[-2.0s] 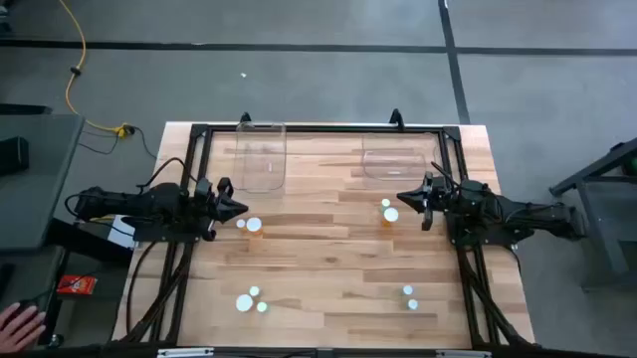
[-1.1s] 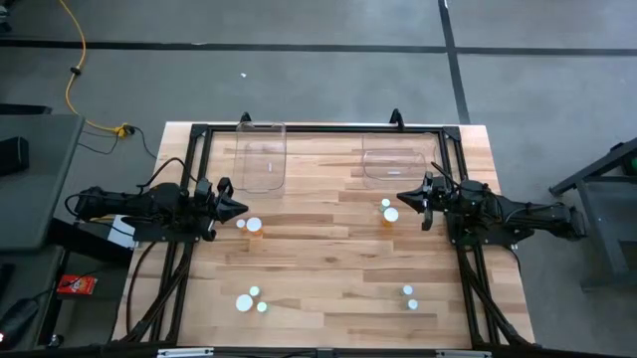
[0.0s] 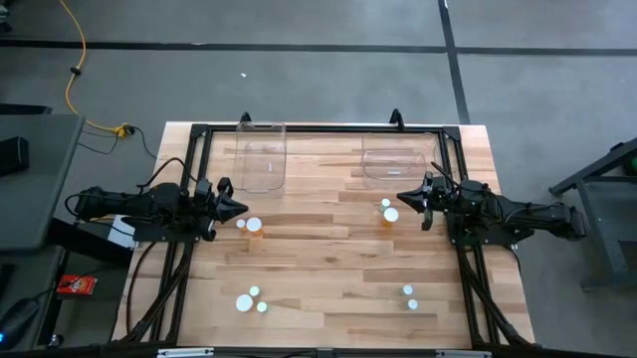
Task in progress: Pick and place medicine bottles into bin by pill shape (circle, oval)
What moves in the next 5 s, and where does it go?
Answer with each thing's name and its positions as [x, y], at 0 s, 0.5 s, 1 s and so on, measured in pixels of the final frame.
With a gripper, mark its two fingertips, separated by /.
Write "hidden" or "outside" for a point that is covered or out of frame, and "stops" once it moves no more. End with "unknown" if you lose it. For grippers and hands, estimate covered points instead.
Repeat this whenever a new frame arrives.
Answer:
robot's left gripper: [248, 210]/[247, 210] [248, 210]/[248, 210] [241, 189]/[241, 190] [263, 179]/[264, 187] [243, 200]/[244, 214] [232, 220]/[232, 233] [236, 222]/[237, 234] [241, 217]/[241, 230] stops

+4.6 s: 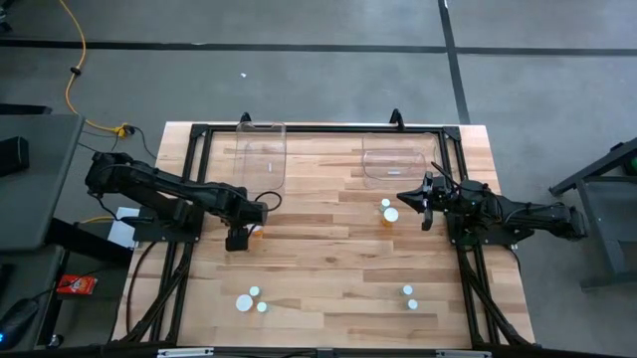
small orange pill bottle: hidden hidden hidden [256, 162] hidden hidden hidden hidden hidden hidden [265, 145]
robot's left gripper: [243, 219]/[243, 231] [241, 222]/[241, 228] [239, 208]/[239, 215] [252, 145]/[254, 151] [253, 138]/[256, 143] [264, 139]/[267, 143] [266, 141]/[271, 144] stops

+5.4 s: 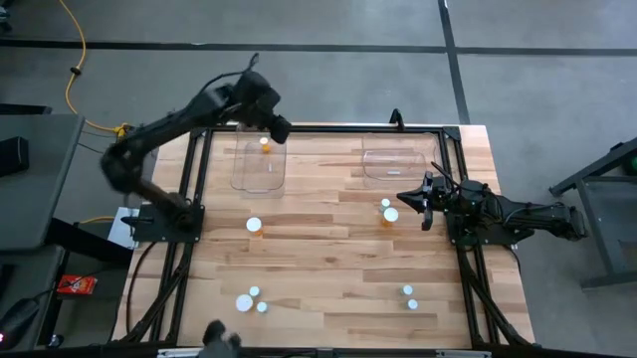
robot's left gripper: [283, 123]/[290, 128] [282, 165]/[283, 173] [275, 173]/[275, 183] [275, 174]/[275, 184] [276, 178]/[276, 188] stops
robot's right gripper: [396, 196]/[396, 196] [396, 196]/[396, 196] [409, 172]/[409, 172] [390, 180]/[390, 180] [394, 194]/[394, 193] [399, 202]/[405, 198] [386, 214]/[404, 205] [383, 221]/[400, 211] [384, 217]/[397, 210] [386, 218]/[395, 211] [349, 199]/[352, 190]

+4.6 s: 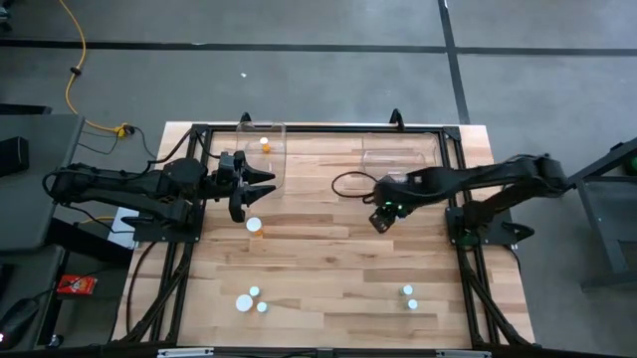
large orange pill bottle: hidden hidden [350, 188] [380, 152] hidden [407, 154] [406, 156] [406, 156] hidden [406, 156] [406, 156]
robot's right gripper: [378, 218]/[386, 211] [347, 199]/[350, 189] [347, 197]/[350, 187] [395, 153]/[405, 147] [406, 151]/[417, 148] [404, 154]/[415, 153] [402, 153]/[415, 152] [402, 149]/[417, 147] [385, 155]/[398, 150] [381, 181]/[383, 168] [381, 185]/[383, 171]

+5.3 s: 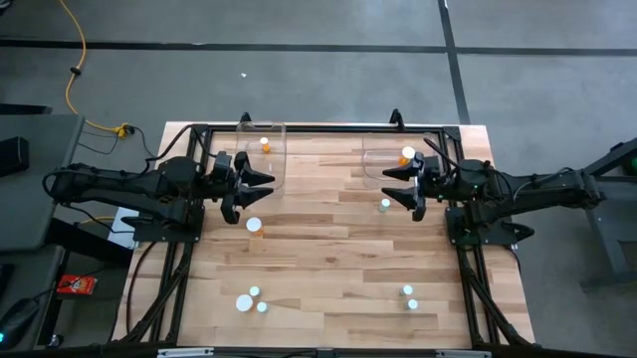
robot's left gripper: [275, 180]/[273, 190] [275, 180]/[273, 190] [275, 180]/[273, 194] [275, 179]/[273, 196] [275, 179]/[273, 196] [270, 200]/[268, 216] [254, 220]/[255, 237] [254, 213]/[257, 235] [255, 214]/[257, 235] [254, 217]/[256, 236] [255, 219]/[256, 230]
robot's right gripper: [381, 189]/[382, 173] [381, 189]/[382, 174] [381, 190]/[382, 174] [375, 194]/[377, 182] [368, 203]/[374, 190] [369, 195]/[375, 181] stops

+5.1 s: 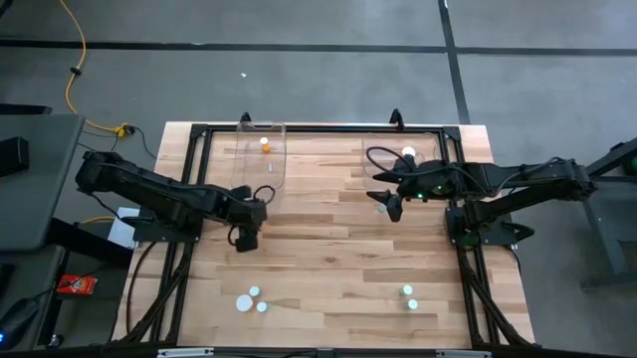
large orange pill bottle: hidden [284, 210] [295, 209] [307, 208] [308, 207] [309, 207] [317, 199] [330, 183] [326, 185] stops
robot's left gripper: [257, 218]/[258, 229] [283, 204]/[285, 217] [297, 202]/[298, 216] [304, 201]/[305, 215] [307, 200]/[308, 214] [307, 199]/[308, 213] [306, 196]/[307, 211] [296, 176]/[298, 195] [313, 182]/[315, 198] [320, 179]/[322, 195] [332, 183]/[333, 199]
robot's right gripper: [367, 193]/[372, 178] [334, 214]/[335, 196] [316, 226]/[317, 204] [307, 223]/[309, 201] [306, 220]/[308, 202] [307, 217]/[308, 205] [314, 210]/[315, 198] [331, 192]/[333, 181] [320, 197]/[321, 187] stops

